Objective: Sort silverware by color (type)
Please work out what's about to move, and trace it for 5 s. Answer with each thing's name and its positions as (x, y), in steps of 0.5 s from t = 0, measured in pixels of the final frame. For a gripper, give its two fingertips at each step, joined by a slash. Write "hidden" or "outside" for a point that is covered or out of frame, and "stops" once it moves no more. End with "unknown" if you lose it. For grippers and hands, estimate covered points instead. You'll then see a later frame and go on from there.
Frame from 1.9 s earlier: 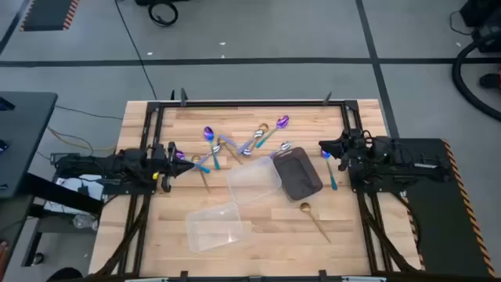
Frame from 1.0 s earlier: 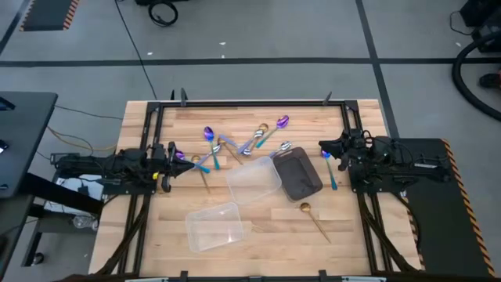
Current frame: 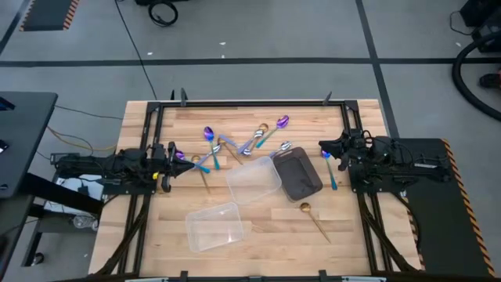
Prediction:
robot's left gripper: (194, 165)/(194, 166) (192, 159)/(192, 160) (182, 145)/(182, 147) (192, 140)/(192, 140) (205, 143)/(205, 144) (205, 139)/(208, 146) (205, 143)/(207, 150) (203, 146)/(205, 154) stops
robot's right gripper: (319, 142)/(319, 142) (327, 126)/(327, 126) (326, 128)/(326, 128) (310, 140)/(310, 140) (307, 144)/(307, 143) (308, 142)/(308, 141) (322, 147)/(326, 145) (328, 157)/(333, 154) (327, 160)/(333, 157) (327, 163)/(333, 160) (323, 162)/(329, 160)

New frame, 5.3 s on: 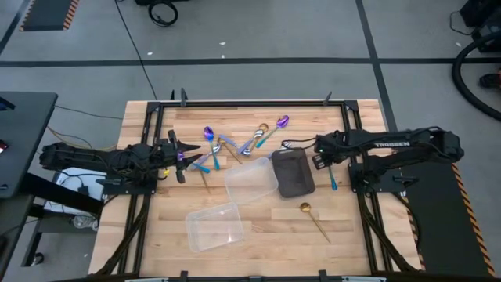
iridescent purple spoon with teal handle: (329, 165) (329, 165) (329, 165) (327, 164) (323, 161) (313, 155) (303, 152) (296, 160) (292, 168) (292, 173) (291, 175)
robot's right gripper: (326, 160)/(332, 158) (326, 161)/(331, 159) (327, 166)/(330, 165) (329, 166)/(329, 165) (323, 156)/(323, 156) (314, 146)/(315, 146) (300, 153)/(300, 153) (292, 162)/(292, 162) (291, 168)/(292, 167) (291, 172)/(292, 172) (288, 174)/(293, 170)

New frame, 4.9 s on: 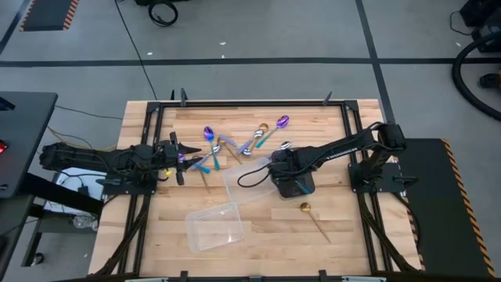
robot's left gripper: (202, 150)/(203, 157) (202, 150)/(203, 157) (203, 156)/(203, 164) (206, 159)/(208, 166) (202, 159)/(205, 165) (210, 165)/(211, 172) (207, 160)/(207, 168) (202, 164)/(202, 172) (202, 160)/(203, 168) stops
robot's right gripper: (289, 174)/(293, 170) (288, 172)/(293, 167) (286, 168)/(291, 164) (285, 165)/(289, 160) (274, 160)/(277, 155) (267, 152)/(270, 147) (256, 134)/(260, 129) (250, 131)/(254, 127) (252, 128)/(256, 124) (261, 133)/(264, 128) (269, 134)/(271, 129)

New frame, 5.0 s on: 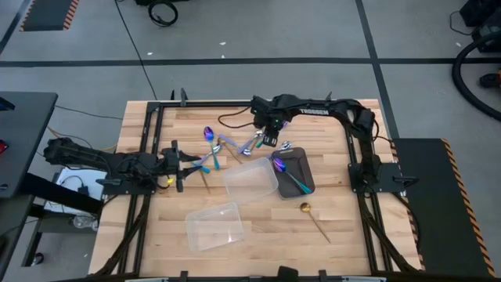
iridescent purple spoon with teal handle: (273, 131) (273, 131) (275, 132) (275, 134) (274, 133) (271, 133) (271, 136) (280, 151) (286, 160) (289, 165) (297, 170)
silver spoon with lavender handle: (250, 141) (250, 141) (250, 140) (242, 134) stops
gold spoon: (258, 136) (258, 136) (258, 136) (249, 131) stops
silver spoon with lavender handle: (236, 145) (236, 145) (235, 144) (227, 135) stops
robot's right gripper: (269, 134)/(271, 129) (273, 133)/(273, 128) (274, 136)/(274, 132) (275, 137)/(275, 136) (272, 137)/(272, 136) (269, 132)/(269, 131) (270, 134)/(270, 133) (282, 150)/(281, 149) (284, 160)/(284, 159) (285, 166)/(285, 165) (297, 168)/(297, 167)

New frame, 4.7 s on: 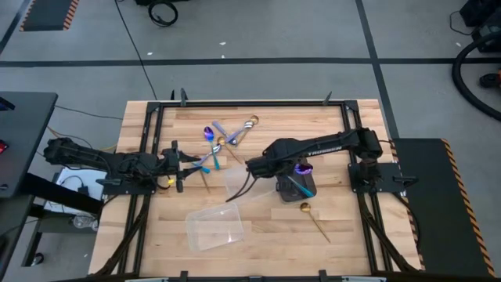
iridescent purple spoon with teal handle: (290, 166) (301, 173) (302, 178) (299, 180) stops
robot's left gripper: (201, 160)/(202, 167) (201, 160)/(202, 167) (201, 160)/(202, 167) (201, 160)/(202, 167) (201, 160)/(202, 167) (201, 160)/(202, 167) (201, 160)/(202, 167) (201, 160)/(202, 167) (197, 154)/(199, 160) (198, 156)/(201, 161) (206, 150)/(210, 155)
robot's right gripper: (287, 168)/(287, 167) (301, 171)/(301, 171) (297, 175)/(297, 174) (295, 176)/(296, 176) (295, 180)/(298, 177) (286, 169)/(289, 165) (263, 157)/(265, 152) (256, 152)/(257, 147) (252, 147)/(254, 142) (251, 142)/(253, 137) (255, 139)/(257, 134)

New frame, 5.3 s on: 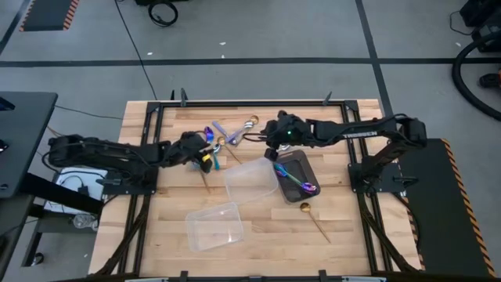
silver spoon with lavender handle: (240, 132) (240, 132) (240, 132) (240, 132) (239, 132) (236, 136) (235, 136) (234, 133) (234, 145) (243, 162) (251, 163)
robot's left gripper: (211, 145)/(215, 149) (220, 142)/(224, 147) (229, 132)/(232, 137) (232, 132)/(236, 137) (230, 138)/(232, 140) (228, 139)/(229, 142) (227, 139)/(228, 142) (225, 137)/(227, 140) (223, 151)/(225, 154) (232, 168)/(234, 171) (243, 168)/(245, 171)
robot's right gripper: (259, 136)/(261, 131) (260, 137)/(261, 133) (258, 138)/(259, 134) (256, 141)/(257, 136) (256, 142)/(257, 137) (256, 143)/(258, 138) (257, 143)/(258, 138) (258, 139)/(260, 135) (267, 133)/(269, 128) stops

